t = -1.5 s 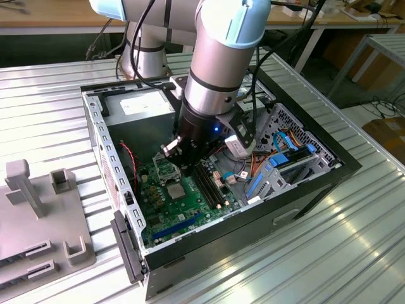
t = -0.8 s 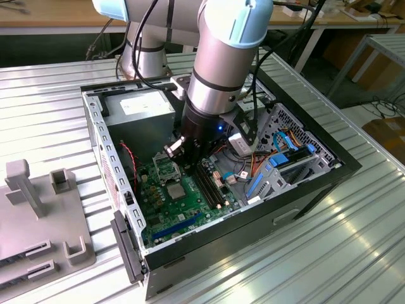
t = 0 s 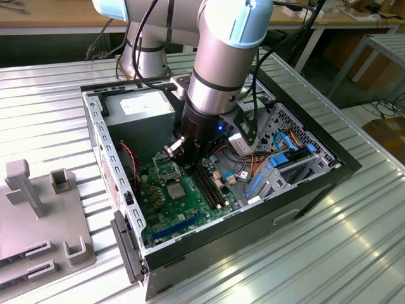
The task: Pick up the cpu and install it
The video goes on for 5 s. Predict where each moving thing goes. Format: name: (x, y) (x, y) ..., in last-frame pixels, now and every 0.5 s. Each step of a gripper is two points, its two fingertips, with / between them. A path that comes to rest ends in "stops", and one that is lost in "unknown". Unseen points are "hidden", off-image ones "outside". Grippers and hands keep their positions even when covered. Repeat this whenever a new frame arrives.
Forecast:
gripper: (189, 172)/(189, 172) (189, 172)/(189, 172) (189, 170)/(189, 170) (190, 167)/(190, 168) (191, 164)/(190, 164) stops

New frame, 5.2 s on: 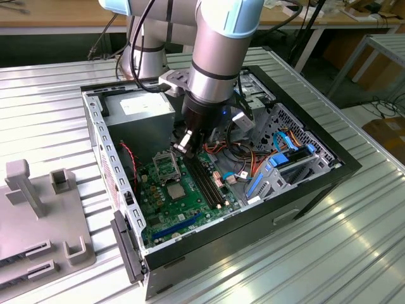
gripper: (190, 162)/(190, 162) (190, 162)/(190, 162) (190, 161)/(190, 161) (190, 161)/(190, 161) (189, 159)/(189, 159) (188, 156)/(188, 157) (186, 155)/(186, 155) (185, 155)/(185, 155) (184, 154)/(184, 154) stops

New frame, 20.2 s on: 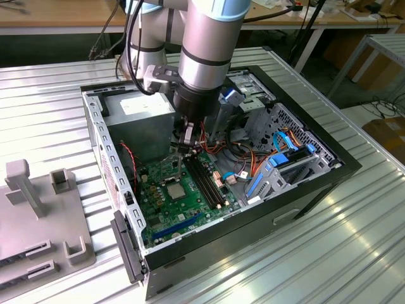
metal CPU socket retention plate: (170, 167) (170, 167) (170, 167) (170, 167) (170, 167) (170, 167) (171, 168) (171, 168) (171, 169) (172, 174) (173, 179)

